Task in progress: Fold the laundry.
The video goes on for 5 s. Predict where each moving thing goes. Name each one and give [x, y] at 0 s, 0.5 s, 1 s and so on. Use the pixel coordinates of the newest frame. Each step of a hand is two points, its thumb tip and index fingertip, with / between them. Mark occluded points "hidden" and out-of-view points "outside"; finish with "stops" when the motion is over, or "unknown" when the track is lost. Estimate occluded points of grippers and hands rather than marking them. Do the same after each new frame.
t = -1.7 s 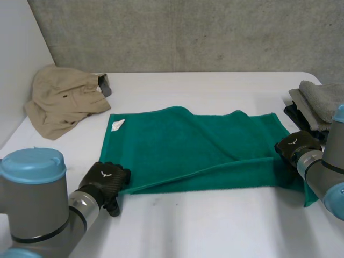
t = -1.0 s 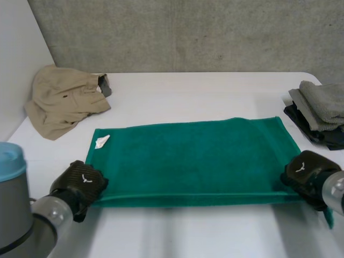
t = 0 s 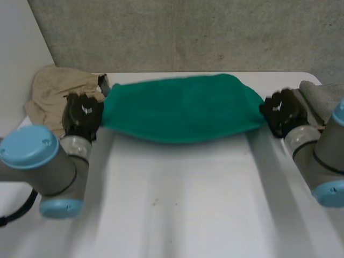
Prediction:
green towel: [183, 108] [191, 130] [198, 148] [198, 149] [198, 149] [197, 150] [193, 151] [180, 154] [180, 154] [182, 155] [195, 160]
left robot hand: [97, 126]/[101, 108] [102, 124]/[106, 107] [105, 125]/[109, 106] [102, 135]/[108, 105] [99, 145]/[107, 105] [94, 147]/[103, 101] [90, 144]/[99, 95] [103, 146]/[114, 100] [142, 160]/[154, 128] [128, 166]/[135, 138] [119, 182]/[128, 142]
right robot hand: [271, 126]/[262, 109] [277, 128]/[269, 112] [283, 132]/[276, 116] [294, 145]/[285, 126] [306, 159]/[294, 136] [262, 144]/[246, 122] [195, 123]/[174, 98] [189, 153]/[166, 110] [225, 187]/[210, 148] [233, 183]/[220, 151] [253, 179]/[238, 154]

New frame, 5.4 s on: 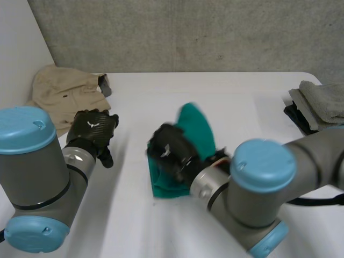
green towel: [184, 156] [183, 164] [182, 165] [182, 165] [179, 161] [187, 144] [247, 121] [275, 111] [302, 102] [324, 94] [324, 94]
left robot hand: [109, 164]/[116, 118] [162, 143]/[173, 94] [155, 183]/[166, 144] [175, 149]/[209, 94] [172, 153]/[203, 100] [170, 150]/[203, 97] [168, 148]/[200, 94] [168, 148]/[200, 95] [168, 148]/[199, 95] [159, 145]/[188, 95] [116, 130]/[131, 94]
right robot hand: [168, 173]/[150, 152] [207, 150]/[196, 102] [204, 178]/[196, 139] [200, 191]/[185, 142] [191, 193]/[175, 149] [199, 162]/[186, 133] [254, 125]/[243, 98] outside outside outside outside

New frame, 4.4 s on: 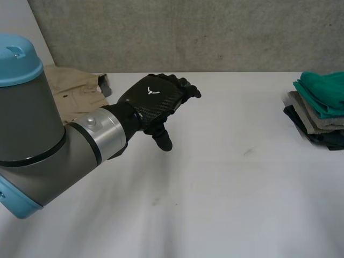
khaki shorts: [66, 99] [66, 99] [66, 99] [67, 98] [122, 126] [164, 162] [168, 174] [168, 174] [167, 172] [164, 155] [163, 89]
left robot hand: [168, 148]/[199, 96] [124, 133]/[143, 94] [81, 118]/[87, 93] [74, 116]/[78, 97] [143, 145]/[156, 122] [156, 153]/[174, 110] [111, 150]/[122, 109] [98, 160]/[105, 130] [114, 152]/[122, 127] [117, 110]/[122, 91] [100, 71]/[105, 46]
right robot hand: outside outside [241, 169]/[219, 124] [241, 169]/[219, 124] [251, 161]/[231, 116] [260, 162]/[242, 116] [247, 177]/[226, 130] [220, 174]/[201, 135] [210, 168]/[196, 142] [213, 124]/[202, 104] [227, 70]/[215, 40]

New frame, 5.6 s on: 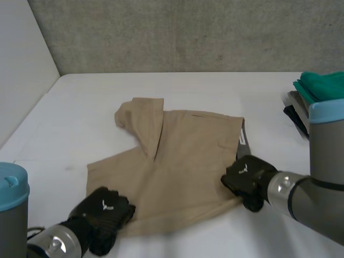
khaki shorts: [169, 169] [168, 171] [167, 172] [167, 173] [167, 173] [184, 191] [198, 154] [196, 154] [195, 154] [206, 158] [203, 163]
left robot hand: [105, 250]/[132, 212] [104, 204]/[125, 164] [103, 159]/[119, 116] [105, 177]/[120, 137] [107, 239]/[125, 205] [114, 235]/[130, 221] [144, 124]/[151, 105] [145, 116]/[157, 78] [139, 129]/[152, 81] [131, 140]/[144, 89] [137, 136]/[150, 83]
right robot hand: [248, 204]/[224, 182] [250, 204]/[227, 180] [251, 205]/[229, 178] [251, 204]/[230, 176] [249, 202]/[231, 174] [276, 232]/[250, 208] [257, 142]/[241, 119] [254, 130]/[239, 92] [257, 158]/[249, 128] [287, 161]/[276, 137] [275, 152]/[259, 118]

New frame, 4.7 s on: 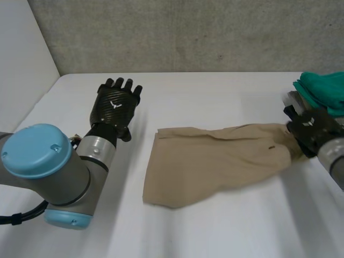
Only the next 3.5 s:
khaki shorts: [214, 160] [196, 164] [182, 168] [182, 169] [181, 169] [183, 163] [188, 154] [192, 145]
left robot hand: [127, 139]/[139, 88] [143, 134]/[157, 81] [158, 148]/[170, 96] [159, 169]/[171, 121] [164, 148]/[190, 92] [168, 142]/[204, 82] [169, 146]/[204, 86] [169, 149]/[205, 90]
right robot hand: [306, 154]/[290, 128] [254, 151]/[239, 112] [211, 157]/[197, 111] [216, 160]/[200, 118] [210, 180]/[190, 133] [205, 189]/[185, 146] [208, 172]/[191, 138] [211, 155]/[198, 131]

